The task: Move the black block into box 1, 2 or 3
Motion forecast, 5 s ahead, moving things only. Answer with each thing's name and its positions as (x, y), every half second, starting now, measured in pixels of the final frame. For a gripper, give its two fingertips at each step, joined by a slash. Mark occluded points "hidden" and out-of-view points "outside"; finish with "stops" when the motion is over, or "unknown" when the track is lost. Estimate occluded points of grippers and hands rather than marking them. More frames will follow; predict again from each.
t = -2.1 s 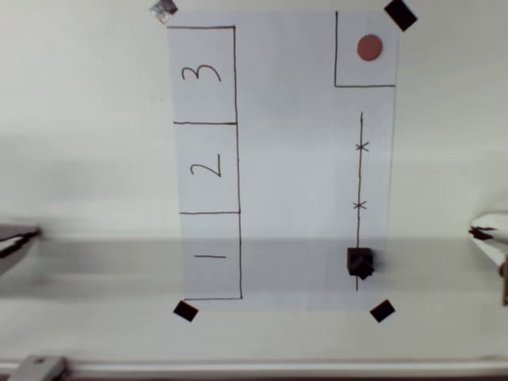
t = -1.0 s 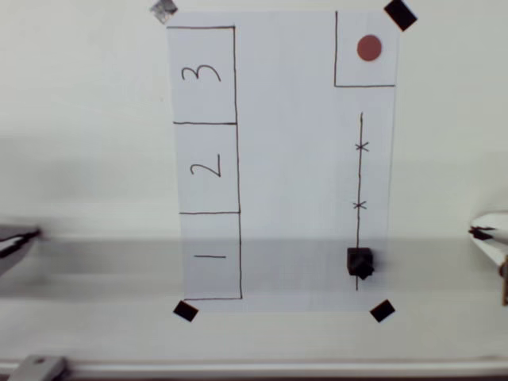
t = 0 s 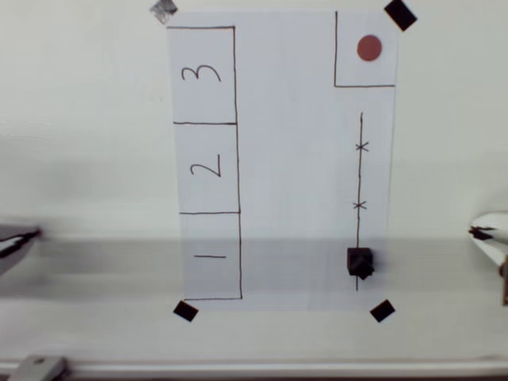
gripper: (470, 226)/(470, 226) (470, 226)/(470, 226) (470, 226)/(470, 226) (470, 226)/(470, 226) (470, 226)/(470, 226) (470, 227)/(470, 227) (479, 241)/(479, 251) (436, 266)/(435, 284) (386, 271)/(387, 299) (375, 277)/(380, 319) (364, 279)/(369, 320)

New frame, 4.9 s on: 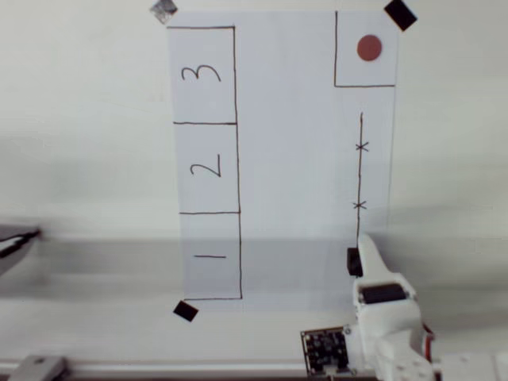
black block: (360, 263) (359, 267) (359, 271) (343, 271) (299, 262) (253, 236) (228, 205) (214, 182) (207, 167) (208, 162) (208, 162)
gripper: (366, 281)/(372, 323) (362, 279)/(368, 320) (362, 276)/(368, 316) (354, 272)/(355, 286) (299, 269)/(299, 284) (259, 245)/(258, 261) (232, 197)/(230, 212) (216, 177)/(213, 192) (218, 173)/(215, 190) (217, 175)/(211, 207) (220, 197)/(214, 231)

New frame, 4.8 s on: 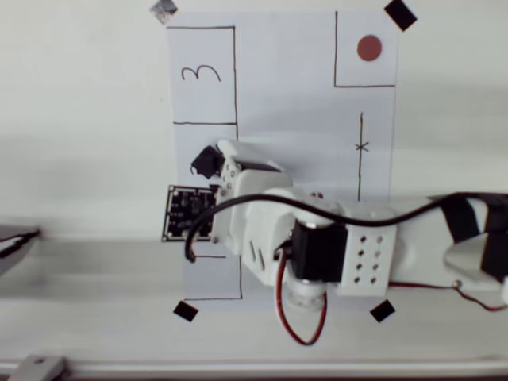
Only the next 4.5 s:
gripper: (219, 180)/(213, 211) (239, 241)/(236, 271) (341, 259)/(341, 259) (416, 276)/(416, 276) (452, 255)/(452, 256) (458, 238)/(458, 238) (450, 231)/(450, 231) (470, 225)/(470, 225) stops

